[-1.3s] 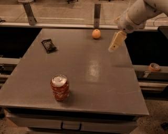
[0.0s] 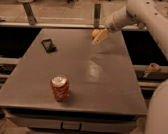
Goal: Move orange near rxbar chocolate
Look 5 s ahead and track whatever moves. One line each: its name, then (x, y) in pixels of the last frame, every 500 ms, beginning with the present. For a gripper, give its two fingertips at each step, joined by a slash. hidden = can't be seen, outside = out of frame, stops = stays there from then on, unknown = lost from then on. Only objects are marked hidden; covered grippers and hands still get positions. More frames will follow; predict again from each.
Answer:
orange: (96, 34) (96, 34) (96, 34) (96, 34) (95, 32) (93, 28) (90, 24) (88, 26) (80, 32) (74, 38) (67, 39)
robot gripper: (94, 43)/(103, 19) (91, 39)/(103, 19) (91, 40)/(103, 23) (90, 40)/(99, 28) (91, 37)/(96, 29) (89, 32)/(93, 25) (86, 29)/(91, 21) (84, 31)/(88, 22) (77, 38)/(80, 29) (70, 43)/(74, 34) (64, 45)/(67, 36)

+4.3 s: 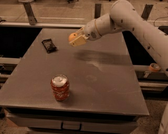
orange: (74, 38) (70, 38) (61, 41) (56, 44) (56, 46) (55, 47) (66, 50) (64, 50) (62, 50) stops
robot gripper: (70, 44)/(74, 34) (67, 44)/(71, 35) (58, 47)/(62, 37) (52, 49)/(56, 40) (52, 51)/(56, 42) (52, 53)/(56, 44) (53, 59)/(61, 37) (52, 59)/(60, 37) (48, 60)/(56, 38) (47, 58)/(55, 36) (50, 56)/(59, 34)

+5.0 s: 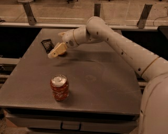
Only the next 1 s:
robot gripper: (50, 56)/(59, 34) (62, 49)/(72, 26) (73, 43)/(84, 17)

